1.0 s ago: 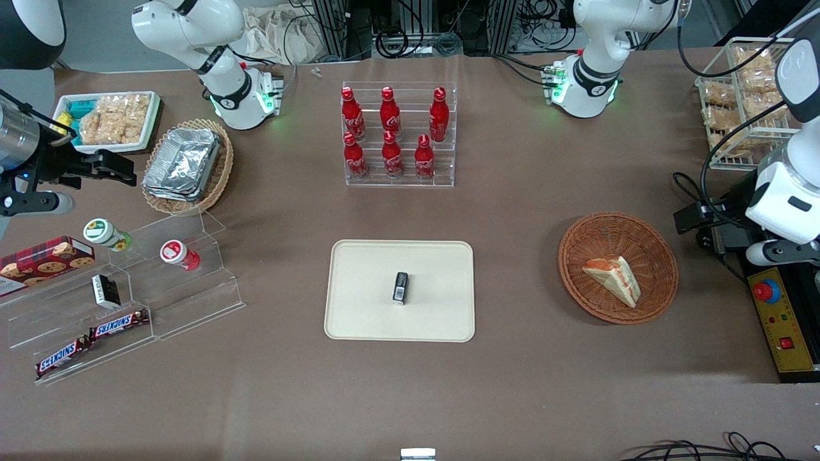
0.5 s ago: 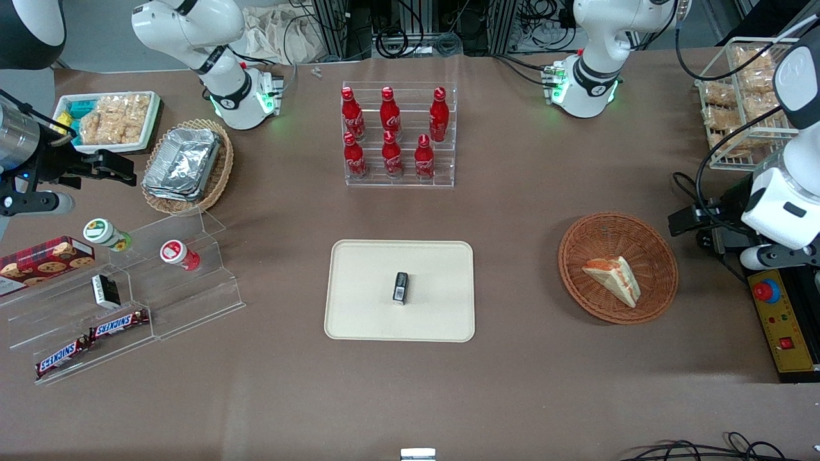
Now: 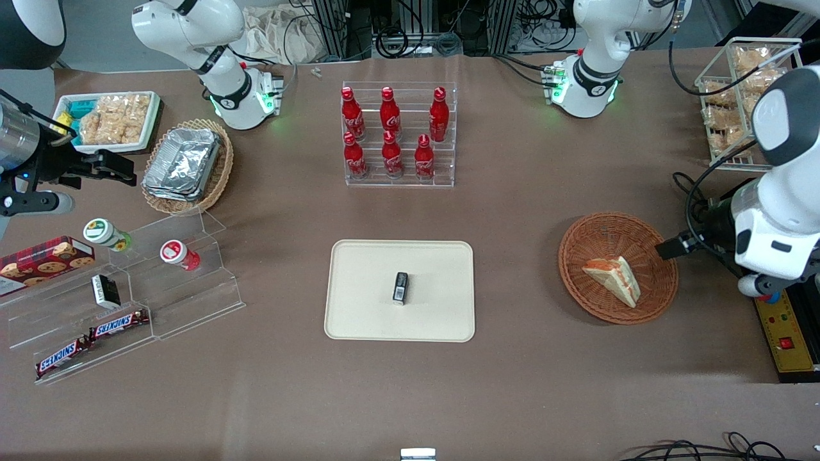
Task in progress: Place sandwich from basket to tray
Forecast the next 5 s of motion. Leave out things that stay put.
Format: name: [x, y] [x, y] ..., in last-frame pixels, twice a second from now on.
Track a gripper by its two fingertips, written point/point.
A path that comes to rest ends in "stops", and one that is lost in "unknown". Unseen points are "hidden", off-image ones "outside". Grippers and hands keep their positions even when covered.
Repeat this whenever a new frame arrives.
triangular sandwich: [615, 279] [615, 279] [615, 279] [615, 279] [615, 279] [615, 279] [616, 283] [630, 270] [578, 266] hidden hidden
gripper: [662, 260]/[702, 240] [641, 289]/[672, 263] [630, 297]/[657, 272] [617, 293]/[642, 270] [609, 288]/[632, 267] [607, 286]/[626, 268] [614, 284]/[621, 277] [630, 271]/[636, 266] [585, 263]/[594, 260] [484, 270]/[493, 269] [453, 293]/[461, 293]

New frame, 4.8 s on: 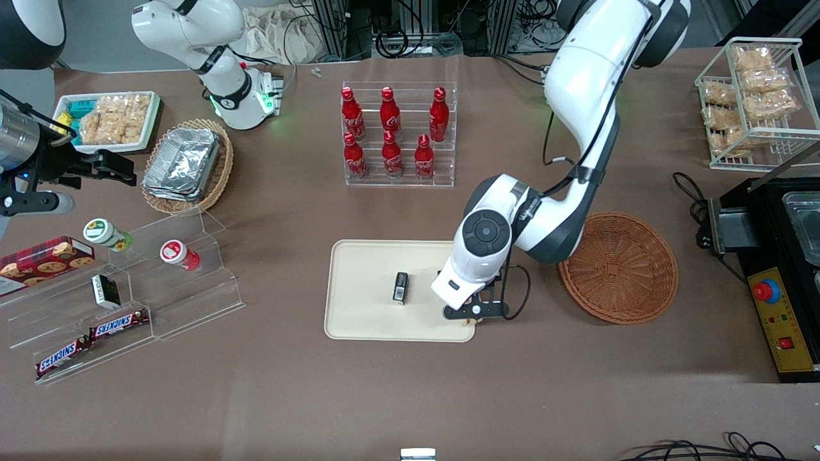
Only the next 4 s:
gripper: [461, 289]/[469, 288] [439, 294]/[446, 294] [439, 288]/[446, 290] [440, 291]/[462, 294] [486, 271]/[531, 272] [569, 248]/[617, 240] [633, 214]/[677, 207] [669, 208]/[714, 206] [667, 212]/[714, 212]

